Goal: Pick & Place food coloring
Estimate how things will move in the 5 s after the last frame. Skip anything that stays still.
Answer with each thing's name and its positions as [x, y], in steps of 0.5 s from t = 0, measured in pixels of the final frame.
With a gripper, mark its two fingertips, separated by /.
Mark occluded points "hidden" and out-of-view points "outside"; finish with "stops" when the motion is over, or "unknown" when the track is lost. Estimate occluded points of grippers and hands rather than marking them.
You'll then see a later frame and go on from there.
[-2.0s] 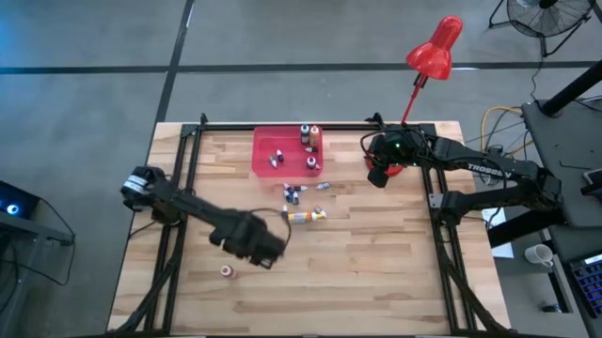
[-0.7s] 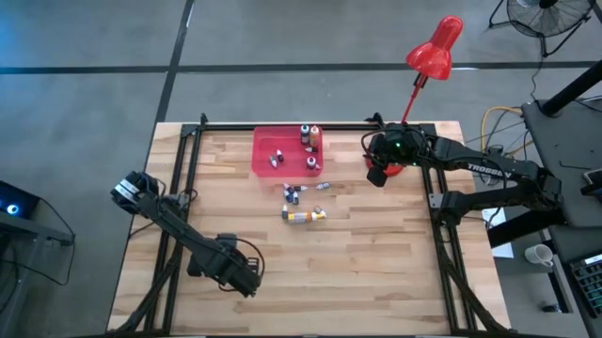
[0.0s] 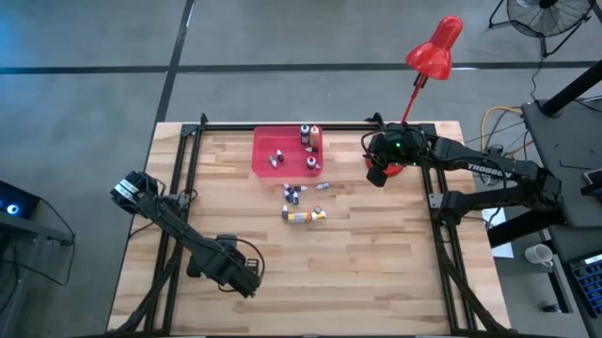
robot's left gripper: [224, 271]/[232, 272] [232, 265]/[237, 265] [260, 198]/[265, 199] [250, 139]/[255, 140] [255, 130]/[259, 132] [258, 132]/[262, 134] [256, 126]/[263, 132] [287, 155]/[289, 163] [286, 199]/[290, 208] [269, 214]/[272, 223] [251, 205]/[254, 214]
robot's right gripper: [364, 156]/[365, 153] [364, 156]/[365, 153] [370, 162]/[371, 159] [367, 157]/[369, 154] [366, 151]/[369, 148] [366, 151]/[369, 148] [366, 151]/[369, 148] [365, 154]/[366, 151] [356, 179]/[356, 175] [338, 201]/[336, 195] [330, 216]/[326, 205]

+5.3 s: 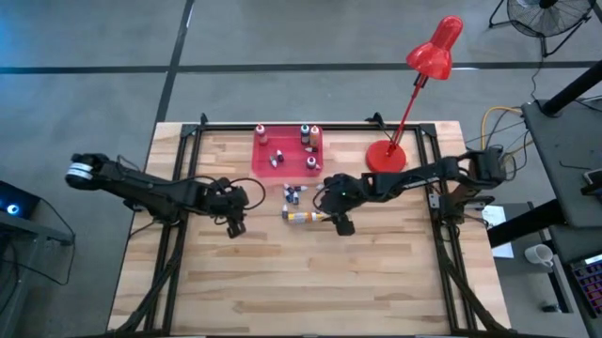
large yellow food coloring bottle: [306, 217] [306, 217] [306, 217] [305, 216] [305, 216] hidden hidden [393, 232] [385, 235] [384, 235] hidden
robot's right gripper: [322, 221]/[319, 210] [311, 222]/[309, 212] [315, 224]/[313, 214] [315, 221]/[313, 213] [313, 219]/[313, 214] [340, 214]/[341, 209] [376, 232]/[380, 229] [395, 241]/[401, 236] [383, 237]/[391, 231] [381, 224]/[389, 214] [384, 234]/[380, 220]

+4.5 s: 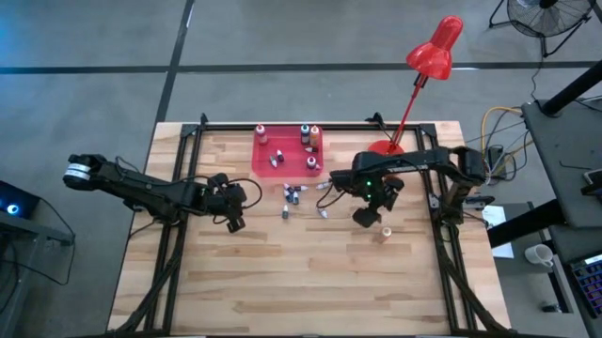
robot's right gripper: [381, 224]/[389, 214] [384, 234]/[380, 220] [395, 241]/[391, 227] [389, 239]/[386, 225] [388, 237]/[385, 224] [388, 238]/[386, 228] [387, 237]/[386, 229] [367, 212]/[368, 206] [332, 163]/[334, 158] [297, 157]/[300, 153] [309, 146]/[312, 142]

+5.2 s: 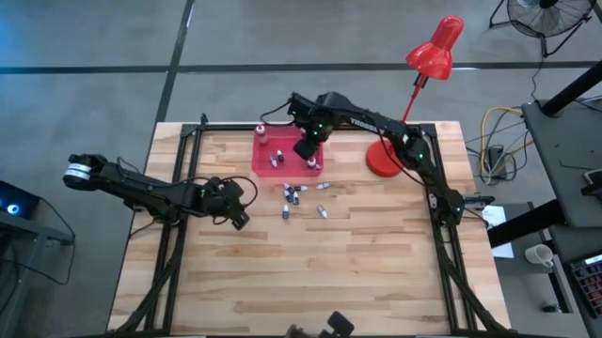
robot's left gripper: [241, 198]/[247, 205] [241, 192]/[247, 199] [241, 192]/[247, 199] [244, 195]/[250, 201] [246, 197]/[252, 202] [246, 196]/[252, 202] [246, 196]/[252, 201] [245, 193]/[252, 199] [246, 186]/[253, 191] [262, 189]/[265, 197] [274, 204]/[279, 209]
robot's right gripper: [312, 146]/[315, 142] [314, 154]/[319, 149] [310, 147]/[315, 142] [323, 150]/[327, 144] [329, 180]/[329, 172] [330, 190]/[329, 184] [323, 193]/[322, 187] [314, 178]/[314, 176] [288, 154]/[290, 150] [307, 169]/[308, 160] [337, 171]/[343, 163]

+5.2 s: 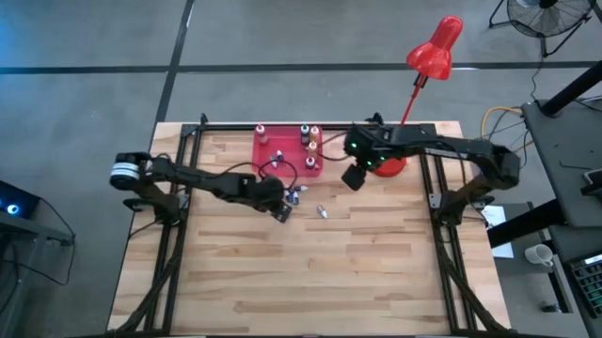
small dark blue food coloring bottle: [288, 196] hidden hidden [288, 196] [288, 196] [288, 196] hidden hidden hidden hidden [296, 146]
robot's left gripper: [277, 204]/[283, 208] [284, 209]/[292, 212] [284, 206]/[285, 206] [280, 136]/[282, 137] [278, 118]/[287, 122] [278, 172]/[286, 174] [281, 194]/[289, 193] [285, 197]/[293, 196] [284, 197]/[286, 197] [289, 141]/[295, 143] [293, 156]/[300, 162]
robot's right gripper: [350, 174]/[356, 166] [364, 181]/[369, 172] [362, 176]/[367, 167] [363, 165]/[369, 157] [362, 167]/[366, 160] [357, 179]/[361, 171] stops

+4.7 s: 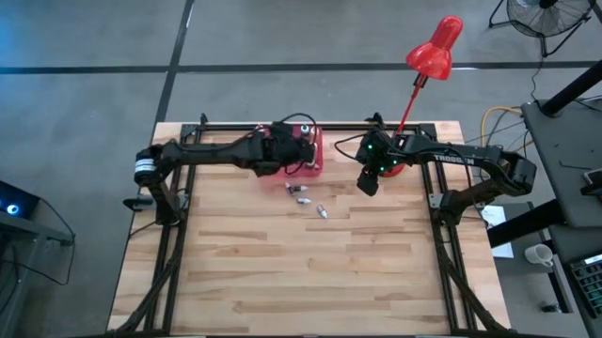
small dark food coloring bottle: [289, 189] hidden hidden hidden hidden hidden hidden hidden hidden [302, 151] [302, 151]
robot's left gripper: [286, 136]/[294, 138] [292, 176]/[297, 183] [282, 185]/[290, 185] [282, 184]/[290, 182] [287, 187]/[294, 185] [283, 190]/[289, 189] [284, 190]/[287, 190] [284, 146]/[289, 146] [297, 162]/[303, 167] [303, 190]/[306, 198] [301, 194]/[302, 201]

